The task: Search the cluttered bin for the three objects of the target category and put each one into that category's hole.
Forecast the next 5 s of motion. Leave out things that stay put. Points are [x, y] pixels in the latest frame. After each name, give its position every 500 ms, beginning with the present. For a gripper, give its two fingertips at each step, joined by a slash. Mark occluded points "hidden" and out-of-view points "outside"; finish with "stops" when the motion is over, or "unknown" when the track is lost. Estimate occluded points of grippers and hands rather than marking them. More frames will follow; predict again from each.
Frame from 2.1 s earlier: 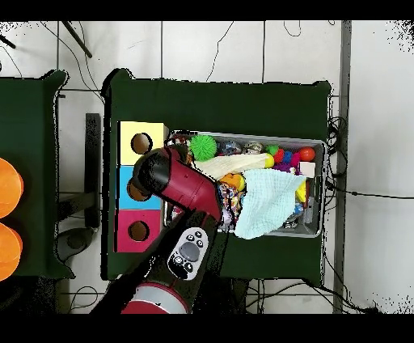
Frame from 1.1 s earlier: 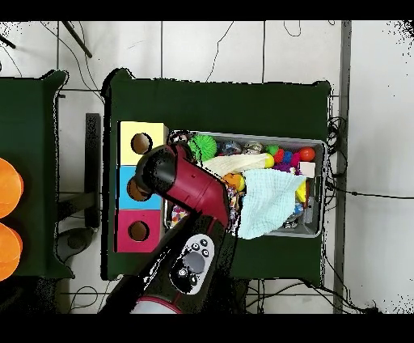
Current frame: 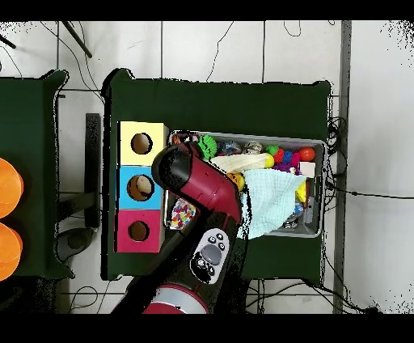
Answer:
gripper: [202, 141]/[206, 154] [199, 145]/[203, 158] [193, 146]/[197, 158] [187, 146]/[191, 157] [184, 140]/[188, 151] [185, 139]/[189, 150] [186, 139]/[188, 146] [189, 144]/[189, 144] stops

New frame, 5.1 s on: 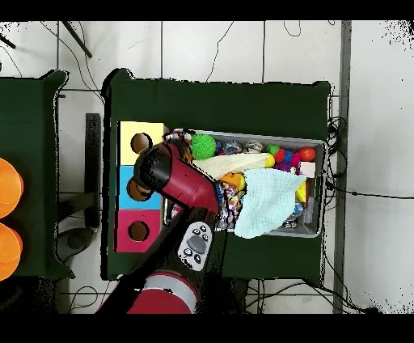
small orange and white figurine keychain: [186, 140] [191, 137] [190, 145] [192, 162] [196, 182] [196, 205] [186, 223] [173, 234] [155, 241] [157, 231] [154, 226]
gripper: [186, 142]/[186, 142] [192, 140]/[192, 140] [190, 149]/[190, 149] [191, 166]/[191, 166] [198, 187]/[198, 187] [196, 210]/[196, 210] [189, 232]/[189, 232] [173, 240]/[173, 240] [156, 245]/[156, 245] [160, 232]/[160, 232] [156, 229]/[156, 229]

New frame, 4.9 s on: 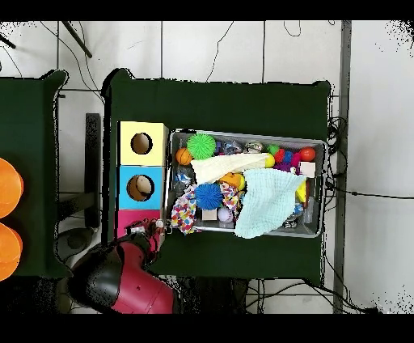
small orange and white figurine keychain: [157, 226] [146, 225] [144, 221] [144, 216] [143, 212] [143, 212] [143, 215] [140, 217] [131, 225] [129, 229] [136, 234]
gripper: [157, 229]/[157, 229] [146, 228]/[146, 228] [145, 223]/[145, 223] [146, 219]/[146, 219] [145, 212]/[145, 212] [145, 214]/[145, 214] [144, 217]/[144, 217] [141, 220]/[141, 220] [133, 226]/[133, 226] [129, 233]/[129, 233] [141, 238]/[141, 238]

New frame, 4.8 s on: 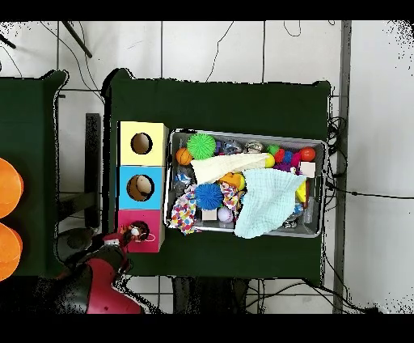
small orange and white figurine keychain: [133, 232] [142, 236] [141, 234] [140, 232] [140, 231] hidden hidden hidden hidden hidden hidden
gripper: [136, 236]/[136, 236] [143, 240]/[143, 240] [142, 237]/[142, 237] [142, 235]/[142, 235] [145, 234]/[145, 234] [151, 230]/[151, 230] [149, 221]/[151, 230] [149, 221]/[151, 230] [145, 229]/[145, 229] [145, 230]/[145, 230] [144, 225]/[146, 233]

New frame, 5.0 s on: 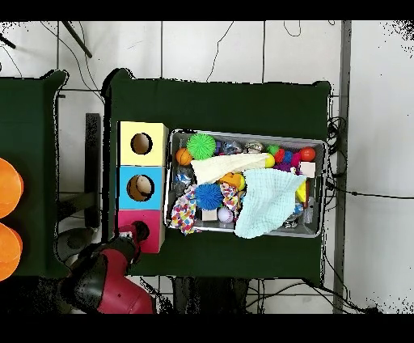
gripper: [144, 225]/[146, 233] [144, 224]/[146, 234] [147, 230]/[147, 230] [147, 236]/[147, 236] [131, 255]/[131, 255] [135, 250]/[135, 250] [165, 217]/[165, 217] [205, 200]/[205, 200] [235, 191]/[235, 191] [260, 182]/[260, 182] [270, 173]/[270, 173]

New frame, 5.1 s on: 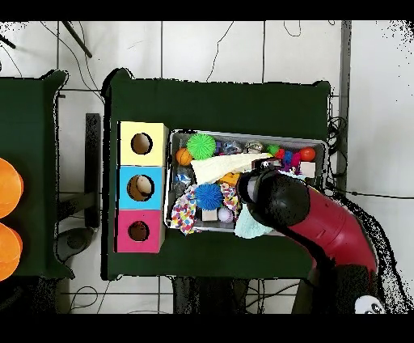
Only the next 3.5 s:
gripper: [270, 173]/[270, 173] [268, 154]/[272, 168] [261, 147]/[265, 161] [255, 150]/[259, 164] [249, 150]/[254, 162] [248, 149]/[253, 161] [272, 155]/[276, 167] [290, 187]/[294, 199]

